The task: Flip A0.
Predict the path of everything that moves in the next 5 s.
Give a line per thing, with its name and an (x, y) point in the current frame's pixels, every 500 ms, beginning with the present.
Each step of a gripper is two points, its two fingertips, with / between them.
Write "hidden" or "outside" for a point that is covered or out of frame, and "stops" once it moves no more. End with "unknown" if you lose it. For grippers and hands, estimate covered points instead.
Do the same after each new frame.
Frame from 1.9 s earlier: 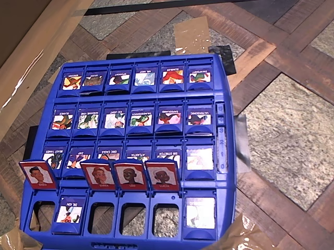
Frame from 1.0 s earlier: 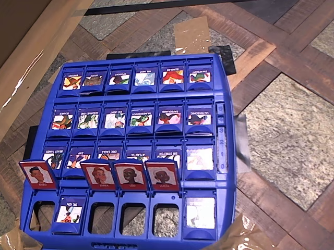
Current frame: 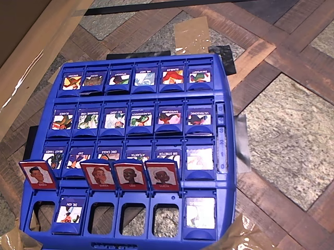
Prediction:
blue flip tile with Enzo card: (39, 175) (39, 175) (39, 175) (39, 175) (39, 175) (39, 175) (36, 178) (38, 203) (39, 210) stops
red robot gripper: outside outside outside (31, 57)/(28, 66) (44, 106)/(41, 116) (44, 129)/(42, 138) (42, 145)/(40, 154) (39, 163)/(36, 174) (18, 154)/(14, 166) (21, 154)/(18, 164) (45, 199)/(39, 204)

